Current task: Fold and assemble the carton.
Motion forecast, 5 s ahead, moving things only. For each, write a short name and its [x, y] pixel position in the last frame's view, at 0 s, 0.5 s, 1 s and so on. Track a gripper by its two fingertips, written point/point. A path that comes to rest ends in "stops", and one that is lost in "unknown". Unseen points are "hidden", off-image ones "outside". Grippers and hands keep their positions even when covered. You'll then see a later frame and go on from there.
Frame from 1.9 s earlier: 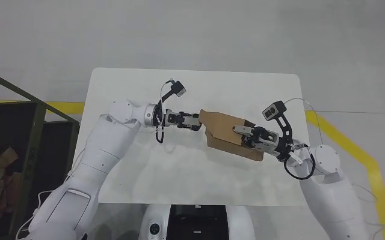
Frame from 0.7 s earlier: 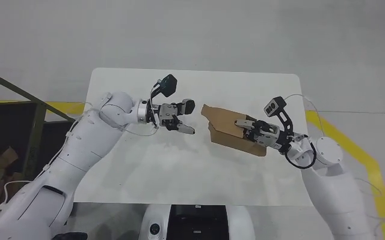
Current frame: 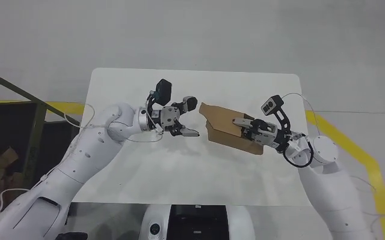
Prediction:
robot's left gripper: [197, 101]/[198, 137] [198, 103]/[196, 141] [201, 103]/[196, 141] [208, 115]/[206, 132] [210, 118]/[208, 134] [211, 121]/[209, 132] [211, 124]/[210, 130] [206, 119]/[204, 130] [203, 114]/[201, 130] [204, 111]/[202, 129] [208, 113]/[205, 132]

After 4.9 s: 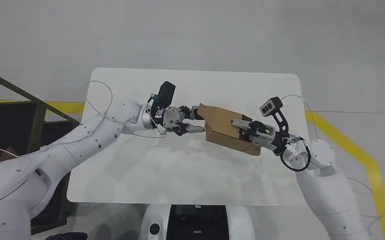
robot's left gripper: [207, 112]/[204, 132] [211, 119]/[209, 132] [215, 122]/[213, 130] [202, 110]/[201, 121] [199, 97]/[198, 113] [207, 95]/[203, 125] [203, 93]/[200, 126] [201, 91]/[199, 123] [202, 89]/[201, 120] [205, 91]/[204, 120] [205, 92]/[203, 121]

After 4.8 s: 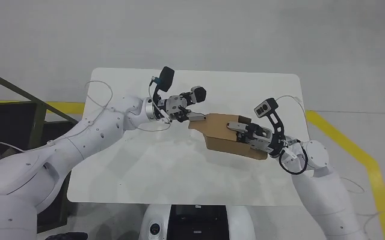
brown cardboard carton: [230, 135] [228, 134] [226, 133] [224, 134] [223, 133] [221, 133] [219, 133] [217, 133] [218, 133] [219, 131] [221, 129]
robot's left gripper: [205, 92]/[204, 120] [203, 90]/[202, 120] [192, 90]/[192, 119] [197, 92]/[196, 121] [192, 87]/[192, 116] [201, 91]/[200, 123] [201, 91]/[200, 124] [205, 92]/[203, 125] [207, 92]/[205, 125] [198, 90]/[198, 121] [191, 89]/[189, 122]
robot's right gripper: [227, 124]/[227, 124] [226, 124]/[226, 124] [227, 125]/[227, 125] [226, 125]/[225, 125] [224, 125]/[224, 125] [224, 123]/[224, 123] [220, 124]/[220, 125] [218, 125]/[218, 125] [218, 124]/[218, 125] [221, 122]/[221, 122] [222, 120]/[222, 120]

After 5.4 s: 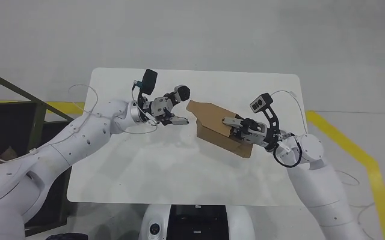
brown cardboard carton: [221, 129] [218, 133] [216, 133] [218, 132] [219, 132] [217, 135] [214, 137] [214, 137] [218, 134] [222, 133] [218, 135]
robot's left gripper: [189, 90]/[187, 124] [190, 86]/[191, 117] [201, 89]/[200, 121] [206, 95]/[204, 127] [191, 86]/[191, 117] [187, 83]/[188, 113] [197, 89]/[196, 120] [201, 92]/[200, 123] [200, 88]/[200, 119] [191, 88]/[190, 120] [194, 92]/[192, 124]
robot's right gripper: [223, 119]/[223, 120] [219, 124]/[219, 124] [218, 125]/[217, 125] [218, 125]/[217, 125] [221, 123]/[221, 123] [218, 127]/[218, 127] [215, 129]/[215, 129] [213, 129]/[213, 129] [216, 127]/[216, 127] [222, 125]/[222, 125] [218, 126]/[218, 127]

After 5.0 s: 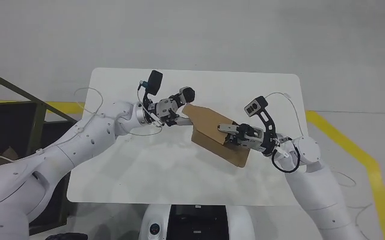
robot's left gripper: [194, 92]/[192, 124] [201, 93]/[199, 126] [184, 83]/[183, 117] [189, 81]/[187, 115] [196, 89]/[195, 121] [199, 94]/[197, 122] [200, 95]/[199, 123] [194, 94]/[194, 120] [196, 95]/[196, 119] [199, 99]/[198, 124] [200, 101]/[200, 127]
robot's right gripper: [218, 126]/[218, 127] [218, 126]/[218, 126] [223, 128]/[223, 128] [216, 134]/[215, 134] [215, 132]/[214, 132] [216, 129]/[216, 130] [217, 126]/[217, 127] stops

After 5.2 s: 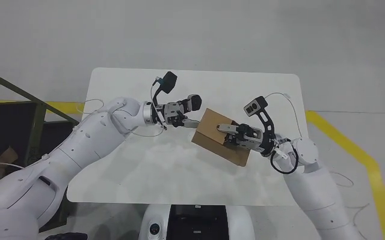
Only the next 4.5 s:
brown cardboard carton: [221, 137] [219, 136] [222, 137] [227, 140] [225, 142] [221, 141] [217, 141] stops
robot's left gripper: [201, 101]/[200, 127] [204, 100]/[203, 126] [196, 97]/[196, 122] [191, 98]/[191, 127] [197, 106]/[195, 147] [194, 114]/[186, 156] [197, 111]/[189, 151] [200, 112]/[190, 153] [201, 115]/[192, 154] [203, 118]/[195, 154]
robot's right gripper: [217, 126]/[217, 127] [215, 126]/[215, 126] [221, 125]/[221, 125] [223, 133]/[223, 133] [220, 134]/[219, 134] [215, 132]/[214, 132] [208, 135]/[208, 135] [205, 136]/[205, 136] stops

